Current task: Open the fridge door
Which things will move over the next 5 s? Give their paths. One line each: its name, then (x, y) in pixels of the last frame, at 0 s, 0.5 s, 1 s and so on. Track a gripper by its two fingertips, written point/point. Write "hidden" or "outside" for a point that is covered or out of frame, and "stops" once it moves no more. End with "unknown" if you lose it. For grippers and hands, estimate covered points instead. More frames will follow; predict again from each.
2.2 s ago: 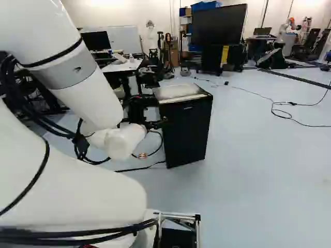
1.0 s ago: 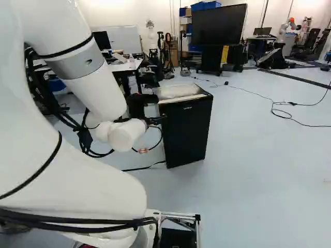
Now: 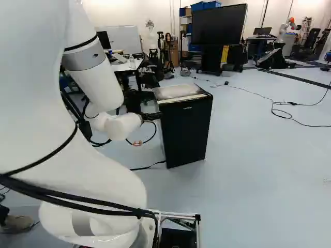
robot's right gripper: (139, 112)/(160, 113) (138, 110)/(158, 112) (138, 110)/(157, 113) (140, 110)/(158, 114) (143, 110)/(159, 115) (146, 108)/(161, 114) (150, 105)/(164, 112) (152, 103)/(165, 111) (154, 103)/(168, 111) (155, 107)/(168, 114) (155, 108)/(168, 116)

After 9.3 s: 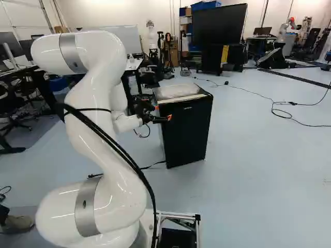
black mini fridge door: (186, 132) (186, 132) (186, 132) (186, 133) (187, 133) (187, 134) (190, 137) (191, 139) (191, 139) (192, 139) (195, 141)
robot's right gripper: (159, 108)/(172, 116) (160, 111)/(173, 119) (159, 110)/(172, 118) (158, 108)/(171, 116) (160, 107)/(172, 115) (165, 109)/(176, 118) (166, 113)/(178, 122) (166, 118)/(180, 127) (171, 120)/(185, 130) (175, 119)/(189, 130) (184, 121)/(197, 133)

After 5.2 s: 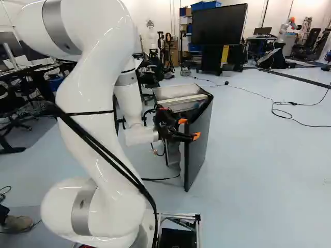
black mini fridge door: (197, 142) (201, 144) (205, 145) (210, 146) (216, 146) (222, 145) (226, 144) (229, 143) stops
robot's right gripper: (187, 122)/(201, 135) (197, 124)/(210, 138) (207, 124)/(219, 140) (217, 124)/(228, 141) (228, 124)/(238, 142) (237, 123)/(247, 142) (242, 119)/(251, 137) (245, 115)/(253, 133) (244, 115)/(252, 134) (237, 118)/(246, 136) (225, 116)/(237, 132)

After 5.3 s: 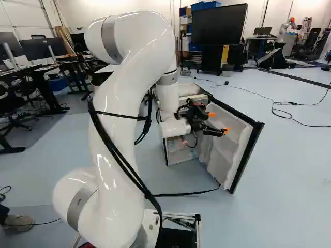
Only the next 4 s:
robot's right gripper: (216, 115)/(230, 129) (202, 114)/(219, 125) (199, 113)/(216, 123) (195, 111)/(212, 121) (185, 109)/(204, 117) (170, 109)/(190, 115) (155, 112)/(177, 115) (146, 116)/(169, 117) (142, 118)/(165, 119)

